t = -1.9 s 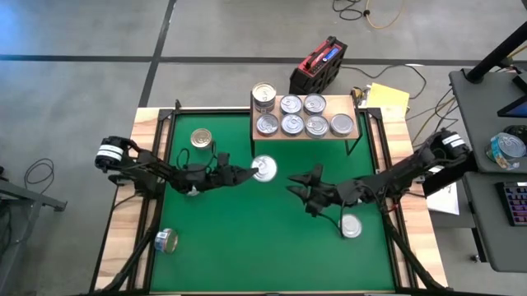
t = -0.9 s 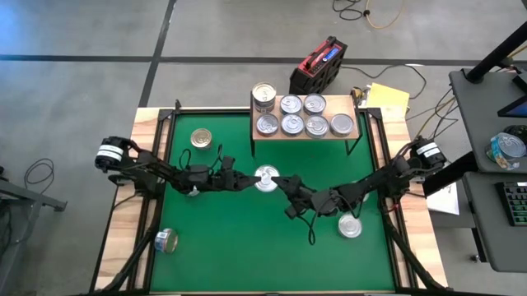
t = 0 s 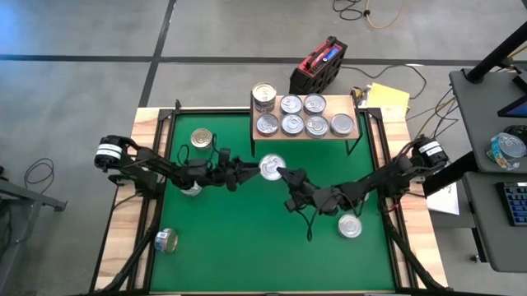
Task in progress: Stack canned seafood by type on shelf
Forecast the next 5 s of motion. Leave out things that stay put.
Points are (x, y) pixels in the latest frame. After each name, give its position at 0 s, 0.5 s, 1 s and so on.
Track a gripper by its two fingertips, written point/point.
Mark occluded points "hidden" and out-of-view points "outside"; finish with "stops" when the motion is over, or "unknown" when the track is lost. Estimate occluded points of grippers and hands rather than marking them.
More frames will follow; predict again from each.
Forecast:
red-labeled can: (273, 167) (278, 151) (273, 139) (268, 127) (267, 127) (266, 132) (268, 129) (269, 126) (267, 124) stops
robot's left gripper: (260, 165)/(260, 169) (256, 163)/(256, 173) (243, 164)/(247, 177) (228, 166)/(235, 179) (216, 160)/(226, 171) (209, 156)/(220, 166) stops
robot's right gripper: (278, 172)/(277, 169) (283, 157)/(283, 154) (279, 147)/(279, 143) (271, 132)/(272, 126) (273, 133)/(273, 126) (272, 137)/(272, 130) (274, 133)/(274, 127) (274, 132)/(274, 126) (272, 129)/(272, 123) (267, 128)/(266, 122) (262, 124)/(262, 119)

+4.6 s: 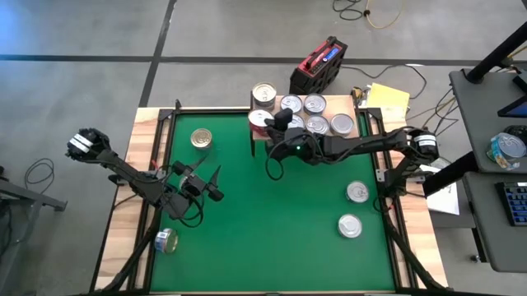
robot's right gripper: (265, 128)/(265, 122) (265, 122)/(265, 117) (273, 128)/(273, 123) (272, 130)/(272, 125) (273, 131)/(272, 123) (272, 131)/(272, 122) (269, 129)/(271, 114) (270, 131)/(272, 116) (267, 130)/(271, 115) (267, 133)/(273, 116) (270, 136)/(276, 119)

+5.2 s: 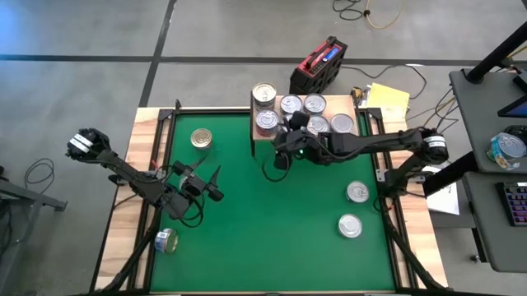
blue-labeled silver can: (357, 192) (357, 192) hidden hidden hidden hidden hidden hidden hidden (321, 206) (323, 207)
robot's left gripper: (208, 157)/(220, 166) (209, 157)/(220, 166) (217, 161)/(228, 172) (230, 172)/(240, 183) (247, 181)/(257, 193) (264, 206)/(266, 220) (256, 190)/(262, 203) (258, 195)/(262, 208) (258, 196)/(262, 209) (259, 198)/(263, 212) (262, 199)/(265, 213)
robot's right gripper: (271, 141)/(277, 125) (281, 176)/(283, 165) (291, 203)/(291, 202) (303, 210)/(303, 210) (336, 190)/(336, 190) (355, 190)/(355, 190) (354, 192)/(354, 192) (346, 195)/(347, 195) (331, 199)/(332, 199) (317, 206)/(317, 206) (320, 217)/(320, 216)

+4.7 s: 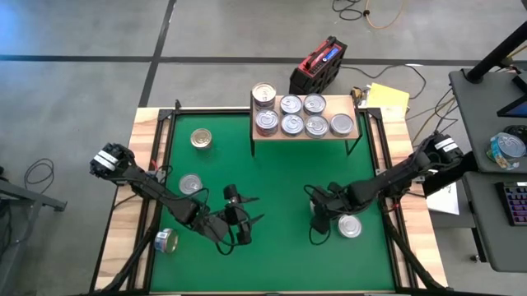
blue-labeled silver can: (321, 206) (324, 207) (326, 208) (326, 208) (326, 208) (314, 216) (312, 218) stops
robot's left gripper: (260, 199)/(264, 213) (263, 199)/(267, 213) (279, 206)/(281, 220) (282, 201)/(284, 215) (280, 202)/(283, 215) (280, 202)/(282, 215) (287, 211)/(288, 225) (297, 218)/(297, 219) (302, 221)/(302, 221) stops
robot's right gripper: (318, 213)/(318, 213) (320, 214)/(320, 214) (338, 202)/(338, 201) (344, 200)/(344, 200) (338, 200)/(338, 200) (327, 207)/(327, 207) (319, 209)/(320, 209) (328, 211)/(328, 211) stops

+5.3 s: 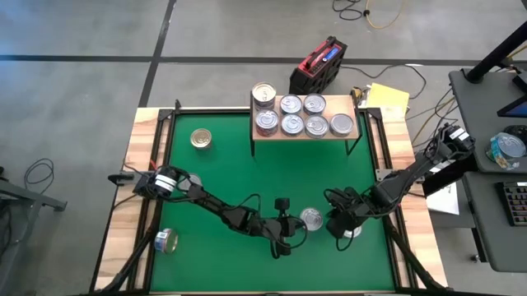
blue-labeled silver can: (310, 219) (310, 219) (310, 219) (310, 219) (310, 219) (309, 219) (309, 219) (310, 212) (306, 201) (296, 187) (297, 181)
robot's left gripper: (303, 224)/(303, 224) (302, 222)/(302, 222) (302, 223)/(302, 223) (301, 223)/(301, 223) (299, 224)/(299, 224) (298, 226)/(298, 226) (298, 227)/(298, 227) (298, 223)/(298, 223) (283, 212)/(283, 212) (272, 201)/(272, 201) (275, 202)/(275, 202)
robot's right gripper: (328, 217)/(328, 216) (323, 217)/(326, 211) (320, 215)/(327, 205) (319, 214)/(326, 205) (319, 218)/(325, 208) (314, 220)/(320, 210) (310, 223)/(315, 215) (313, 219)/(315, 215) (309, 206)/(310, 201) (296, 193)/(297, 187) (295, 188)/(294, 182)

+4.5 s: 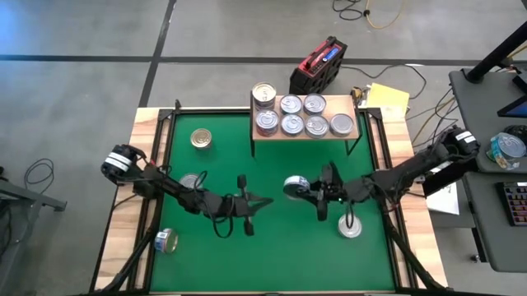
blue-labeled silver can: (296, 187) (297, 181) (301, 177) (299, 177) (297, 179) (294, 181) (294, 181) (293, 181) (291, 179) (281, 176) (278, 175)
robot's left gripper: (272, 201)/(272, 201) (275, 202)/(275, 202) (277, 184)/(277, 186) (281, 178)/(281, 190) (285, 178)/(284, 192) (285, 183)/(283, 197) (286, 177)/(285, 191) (293, 175)/(293, 188) (292, 179)/(292, 185) (277, 175)/(277, 179) (277, 173)/(276, 174)
robot's right gripper: (296, 193)/(297, 187) (295, 188)/(294, 182) (302, 182)/(301, 178) (299, 187)/(297, 181) (295, 188)/(294, 182) (294, 186)/(293, 180) (294, 185)/(293, 178) (294, 186)/(293, 180) (293, 187)/(292, 179) (299, 194)/(296, 177) (294, 197)/(294, 185)

